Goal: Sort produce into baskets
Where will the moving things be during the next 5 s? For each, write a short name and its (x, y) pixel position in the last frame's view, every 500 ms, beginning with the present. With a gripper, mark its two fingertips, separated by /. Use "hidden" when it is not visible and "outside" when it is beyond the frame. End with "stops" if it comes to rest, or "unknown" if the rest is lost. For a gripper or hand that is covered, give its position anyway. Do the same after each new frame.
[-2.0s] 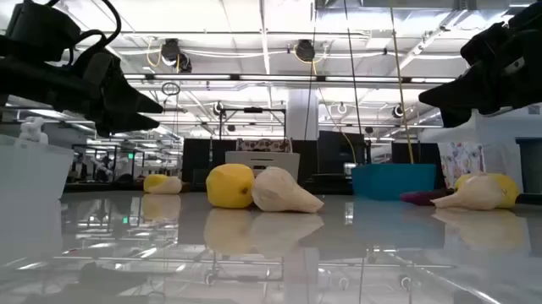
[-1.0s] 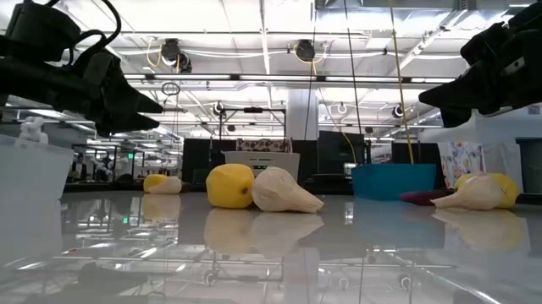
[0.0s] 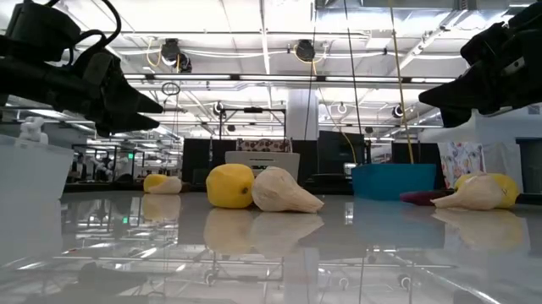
robot's left gripper: (159, 127)/(162, 113) (159, 127)/(162, 112) (160, 126)/(162, 109) (159, 128)/(163, 101) (176, 58)/(172, 27) outside outside (260, 89)/(242, 81) (262, 129)/(233, 123) (260, 150)/(230, 148) (252, 175)/(221, 177)
robot's right gripper: (420, 98)/(420, 98) (420, 98)/(420, 98) (419, 94)/(419, 94) (418, 85)/(418, 86) (419, 12)/(415, 20) outside outside outside/(323, 5) outside/(344, 22) outside (368, 0)/(368, 0)

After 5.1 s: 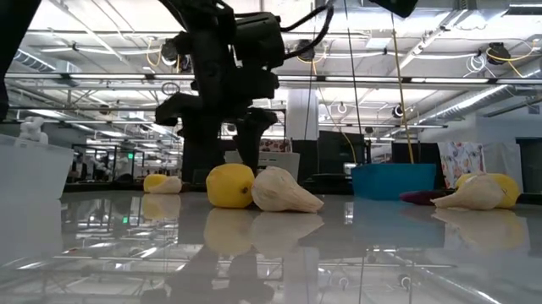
long purple eggplant: hidden (275, 195) (281, 133) (246, 64) (169, 29) (72, 60) hidden hidden hidden hidden hidden
robot's left gripper: (254, 177)/(224, 181) (250, 184)/(231, 187) (254, 139)/(243, 140) (217, 62)/(217, 52) (133, 22)/(143, 11) (18, 37)/(37, 30) outside outside outside (141, 56)/(152, 41) (218, 2)/outside
robot's right gripper: (368, 0)/(368, 0) (366, 4)/(366, 4) (361, 7)/(361, 7) (344, 15)/(344, 15) (315, 20)/(315, 20) (299, 31)/(299, 31) (296, 31)/(296, 31) (296, 34)/(296, 34) (319, 55)/(319, 55) (372, 91)/(374, 95) (404, 152)/(410, 156)

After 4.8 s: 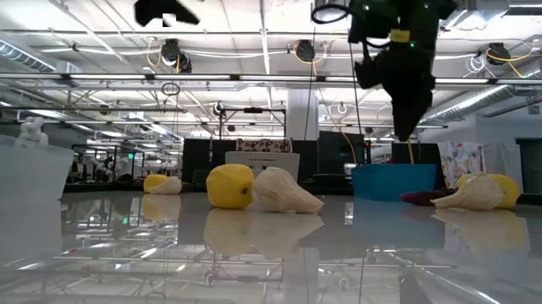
purple eggplant: (432, 198) (432, 198) (432, 198) (413, 183) (317, 104) (177, 43) (54, 25) (2, 27) hidden hidden hidden
robot's left gripper: (202, 21)/outside (231, 11)/outside (233, 17)/outside (203, 33)/(211, 10) (145, 59)/(147, 32) (128, 74)/(132, 53) (125, 80)/(131, 63) (122, 83)/(128, 69) (122, 83)/(128, 69) (121, 84)/(128, 69) (134, 86)/(141, 74)
robot's right gripper: (399, 138)/(403, 144) (412, 178)/(419, 181) (431, 201)/(435, 200) (429, 197)/(429, 197) (314, 104)/(316, 109) (179, 51)/(184, 59) (67, 28)/(75, 37) (6, 50)/(17, 59) outside/(11, 109) outside/(28, 100) (118, 26)/(137, 56)

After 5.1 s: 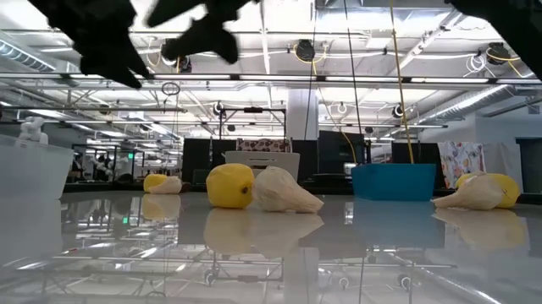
purple eggplant: (181, 187) (181, 187) (181, 187) (181, 187) (181, 187) (184, 182) (157, 90) (114, 25) (64, 22) (12, 58) hidden
robot's left gripper: (144, 91)/(151, 80) (182, 133)/(192, 131) (178, 170)/(189, 172) (178, 182)/(190, 184) (177, 192)/(185, 193) (182, 172)/(184, 173) (180, 94)/(183, 92) (113, 31)/(116, 25) (71, 36)/(77, 31) outside outside
robot's right gripper: (155, 25)/(170, 53) (285, 27)/(288, 52) (328, 15)/(326, 39) outside/(329, 23) outside/(333, 19) outside/(326, 17) outside/(321, 20) outside outside outside outside

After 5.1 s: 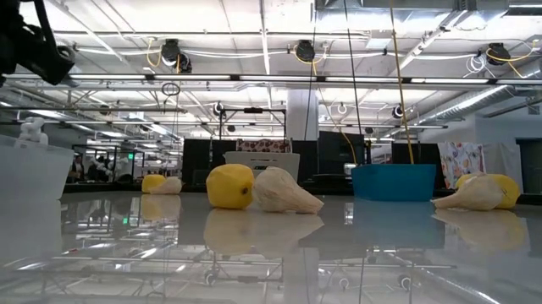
robot's left gripper: outside outside (108, 105)/(94, 75) (153, 109)/(144, 86) (164, 113)/(158, 91) (168, 115)/(164, 94) (169, 116)/(166, 95) (170, 117)/(168, 96) (171, 116)/(169, 95) (172, 107)/(171, 77) outside
robot's right gripper: outside outside outside outside outside outside outside outside outside outside (359, 48)/(360, 51)

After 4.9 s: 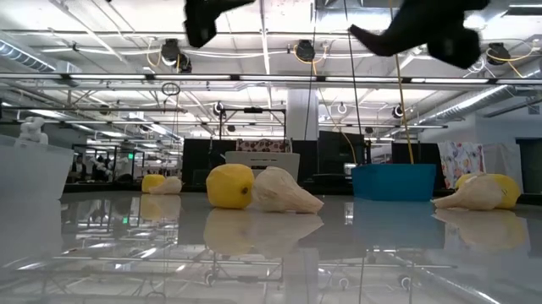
purple eggplant: (374, 42) (321, 21) (314, 12) (314, 13) (302, 17) (248, 34) (194, 51) (22, 91) (3, 120) hidden hidden
robot's left gripper: outside outside (303, 4)/outside (303, 9)/outside outside outside (192, 33)/(192, 33) outside (12, 83)/(12, 69) (69, 28)/(67, 1) outside
robot's right gripper: (380, 51)/(381, 54) (322, 23)/(323, 27) (319, 18)/(320, 22) (319, 18)/(320, 22) (317, 22)/(318, 26) (315, 11)/(321, 33) outside/(327, 33) outside/(323, 38) outside/(323, 38) outside/(323, 38) (323, 3)/(327, 45)

